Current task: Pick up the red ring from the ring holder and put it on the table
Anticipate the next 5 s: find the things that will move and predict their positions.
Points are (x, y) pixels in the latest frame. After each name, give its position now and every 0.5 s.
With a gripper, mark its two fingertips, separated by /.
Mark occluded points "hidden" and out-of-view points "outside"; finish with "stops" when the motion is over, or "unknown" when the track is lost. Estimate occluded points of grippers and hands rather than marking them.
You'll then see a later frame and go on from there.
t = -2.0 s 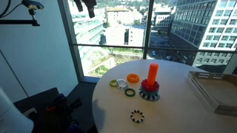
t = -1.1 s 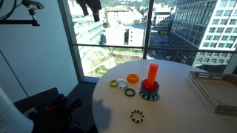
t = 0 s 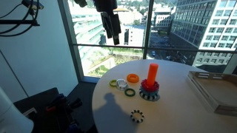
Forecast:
gripper: (116, 45)/(110, 39) (124, 56)/(119, 49) (130, 64)/(124, 57) (130, 66)/(125, 58) (131, 68)/(126, 59) (138, 75)/(134, 65) (144, 81)/(139, 71) (145, 84)/(140, 75) (145, 87)/(141, 78) (146, 88)/(142, 78) (146, 88)/(143, 78)

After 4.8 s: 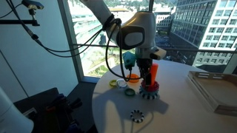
red ring: (150, 85) (151, 85) (151, 85) (151, 85) (151, 85) (151, 85) (151, 85) (153, 85) (155, 85) (157, 84) (159, 80)
ring holder with orange post: (150, 84) (151, 84) (151, 84) (151, 84) (151, 84) (151, 84) (151, 83) (153, 83) (154, 83) (156, 84) (157, 84)
gripper: (146, 88)/(142, 78) (147, 88)/(143, 78) (149, 88)/(145, 78) (147, 88)/(144, 78) (145, 90)/(142, 80) (145, 89)/(142, 79) (145, 90)/(142, 80) (147, 89)/(144, 81) (148, 88)/(146, 81) (149, 87)/(146, 80) (151, 83)/(148, 76)

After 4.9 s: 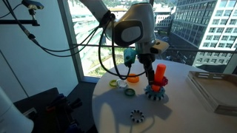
red ring: (159, 81) (161, 73) (160, 63) (156, 55) (146, 59) (141, 70) (136, 81) (133, 90) stops
gripper: (151, 84)/(148, 77) (152, 77)/(149, 70) (153, 68)/(150, 61) (147, 59)/(145, 53) (139, 62)/(136, 56) (134, 74)/(131, 67) (129, 86)/(127, 79) (127, 93)/(126, 85) (130, 92)/(127, 83) (128, 86)/(124, 77) (123, 79)/(118, 71)

